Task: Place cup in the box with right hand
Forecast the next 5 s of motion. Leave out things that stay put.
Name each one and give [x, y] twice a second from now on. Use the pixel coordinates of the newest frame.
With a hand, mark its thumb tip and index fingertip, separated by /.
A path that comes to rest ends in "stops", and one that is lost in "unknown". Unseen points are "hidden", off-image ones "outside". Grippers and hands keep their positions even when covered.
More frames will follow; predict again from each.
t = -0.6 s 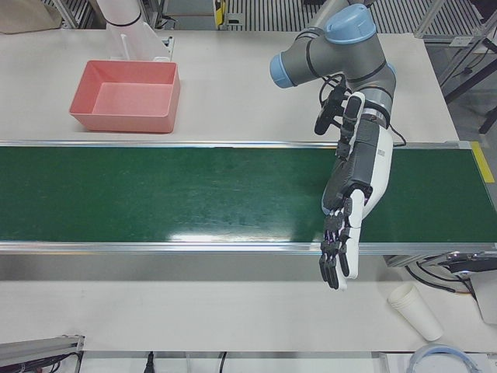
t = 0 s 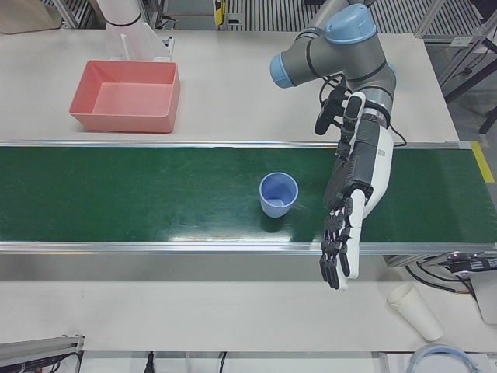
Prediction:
blue plastic cup: [278, 194] [219, 194] [159, 194] [109, 194] [63, 194] [17, 194] hidden hidden hidden hidden hidden

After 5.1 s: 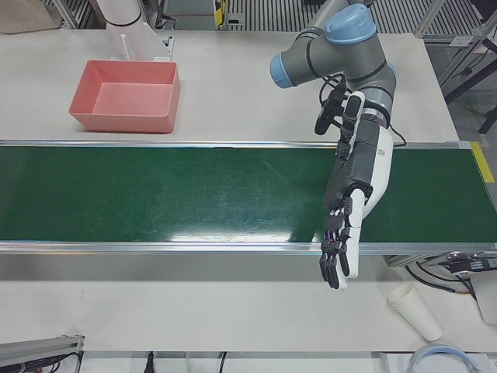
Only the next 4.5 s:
blue plastic cup: hidden hidden hidden [34, 45] [58, 61] [82, 78] [105, 92] [114, 89] [115, 86] [117, 83]
left robot hand: outside outside outside [28, 33]/[59, 47] [38, 25]/[68, 51] [48, 17]/[77, 55] [53, 10]/[79, 59] [29, 12]/[44, 64] outside outside

